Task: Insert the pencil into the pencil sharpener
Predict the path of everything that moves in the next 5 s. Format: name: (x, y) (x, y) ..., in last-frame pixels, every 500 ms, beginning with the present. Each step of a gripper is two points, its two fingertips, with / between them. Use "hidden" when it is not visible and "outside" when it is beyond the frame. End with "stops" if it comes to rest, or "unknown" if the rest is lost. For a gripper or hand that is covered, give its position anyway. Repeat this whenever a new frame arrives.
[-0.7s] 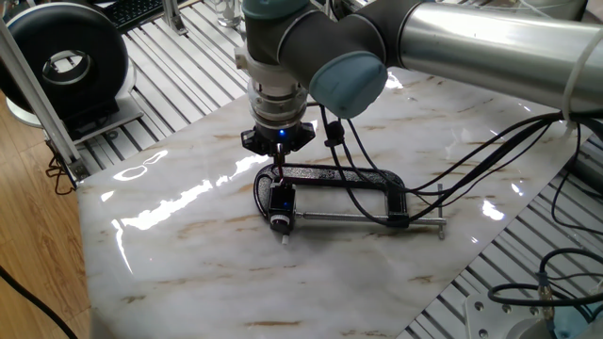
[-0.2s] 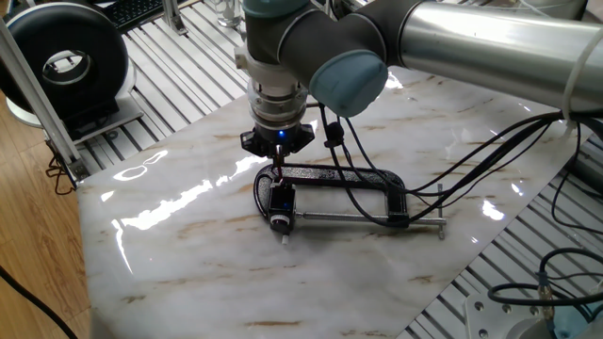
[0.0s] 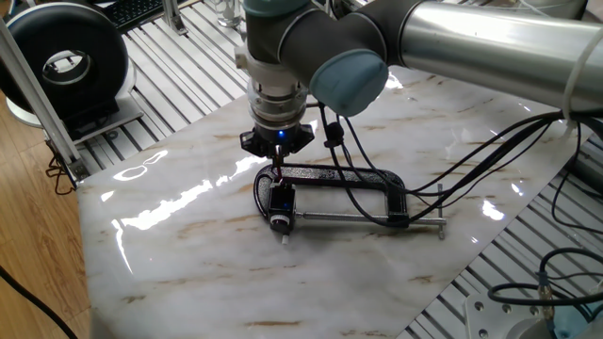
gripper: (278, 163)/(279, 163) (277, 165)/(278, 165) (282, 165)/(282, 165) (284, 168)/(285, 168) (282, 171)/(283, 171) (280, 173)/(281, 173) (283, 174)/(287, 174) (277, 176)/(288, 175) (278, 178)/(294, 175) (280, 174)/(295, 171) (293, 156)/(295, 156)

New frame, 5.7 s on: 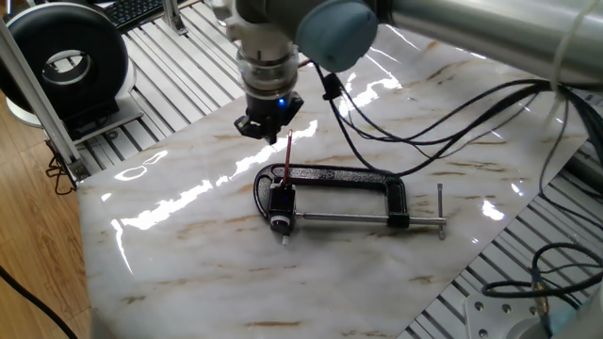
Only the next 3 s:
gripper: (273, 142)/(274, 141) (257, 147)/(258, 146) (256, 151)/(256, 151) (244, 148)/(245, 148) (242, 144)/(242, 143) (258, 133)/(259, 133) (267, 129)/(268, 128)

